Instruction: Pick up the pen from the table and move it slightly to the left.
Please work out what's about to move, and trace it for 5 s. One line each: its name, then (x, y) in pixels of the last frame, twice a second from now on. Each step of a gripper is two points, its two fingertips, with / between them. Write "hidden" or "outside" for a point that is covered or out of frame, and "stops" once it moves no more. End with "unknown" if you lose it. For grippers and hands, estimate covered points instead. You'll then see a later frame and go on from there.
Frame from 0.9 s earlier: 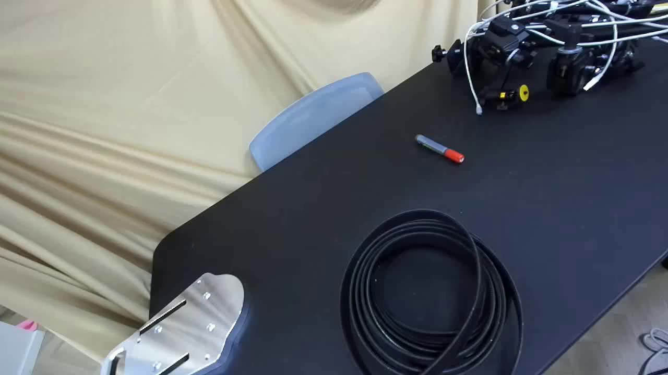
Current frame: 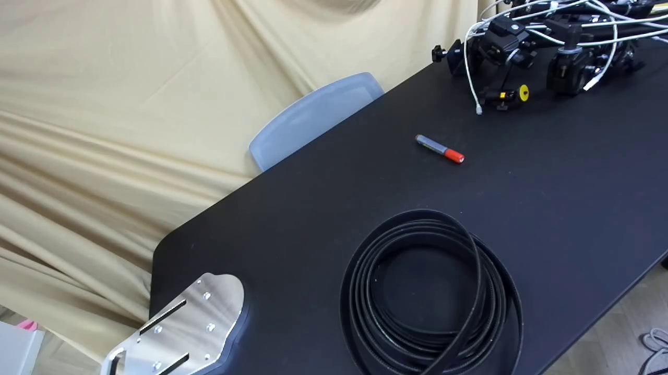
gripper: outside outside outside (510, 2)/(458, 27) (484, 69)/(444, 92) (483, 74)/(444, 98) (479, 95)/(447, 119) (463, 119)/(433, 141) (448, 135)/(429, 150) (440, 144)/(434, 149) (437, 140)/(431, 145)

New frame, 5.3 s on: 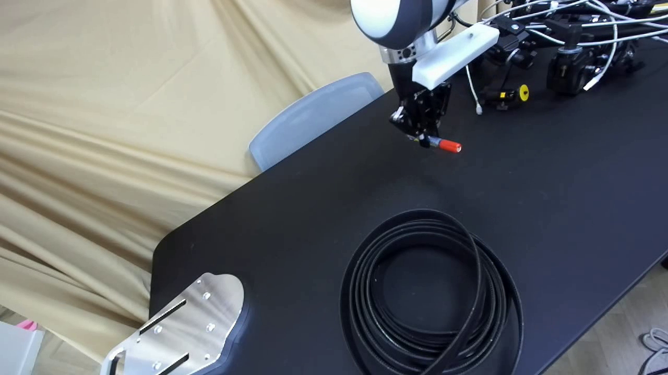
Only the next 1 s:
gray pen with red cap: (434, 142) (435, 169) (436, 196)
gripper: (433, 139)/(427, 145) (430, 166)/(423, 172) (432, 191)/(425, 197)

